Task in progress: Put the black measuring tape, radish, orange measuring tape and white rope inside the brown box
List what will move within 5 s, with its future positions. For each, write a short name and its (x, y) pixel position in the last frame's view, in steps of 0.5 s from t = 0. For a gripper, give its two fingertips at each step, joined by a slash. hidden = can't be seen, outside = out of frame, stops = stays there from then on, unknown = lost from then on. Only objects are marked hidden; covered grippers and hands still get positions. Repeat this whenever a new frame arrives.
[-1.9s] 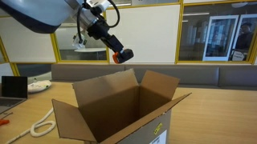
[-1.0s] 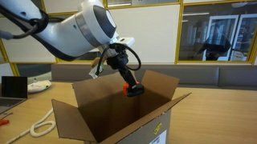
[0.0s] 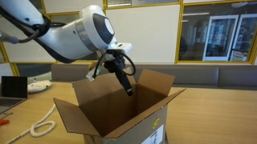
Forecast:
gripper: (131, 94)/(125, 86) (115, 75)/(108, 70) (86, 74)/(78, 70) (65, 87)/(57, 82) (55, 101)/(45, 95) (48, 117)/(37, 111) (41, 125)/(30, 120) (39, 122)/(28, 117) (36, 128)/(25, 122) (37, 131)/(26, 126) (38, 132)/(26, 128)

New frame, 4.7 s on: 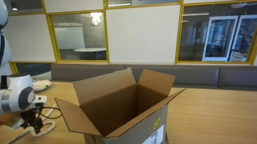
white rope: (38, 127) (38, 127) (38, 127) (38, 127) (38, 127) (41, 126) (46, 124) (54, 118) (65, 97) (78, 73) (93, 52)
gripper: (38, 132)/(27, 127) (38, 132)/(26, 128) (37, 130)/(24, 127) (39, 129)/(25, 127) (43, 127)/(32, 126) (41, 126)/(37, 126) (42, 126)/(40, 126) (52, 115)/(51, 115) (62, 94)/(61, 94) (76, 69)/(74, 69) (89, 49)/(88, 49)

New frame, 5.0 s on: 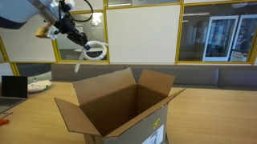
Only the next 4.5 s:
white rope: (93, 52) (108, 61) (124, 70) (122, 91) (121, 112) hidden hidden hidden hidden hidden
gripper: (89, 49)/(88, 49) (109, 48)/(108, 47) (121, 64)/(120, 63) (123, 78)/(122, 77) (121, 87)/(119, 85) (122, 92)/(115, 85) (120, 84)/(111, 77) (101, 65)/(91, 62) (71, 62)/(51, 59) (58, 76)/(22, 72)

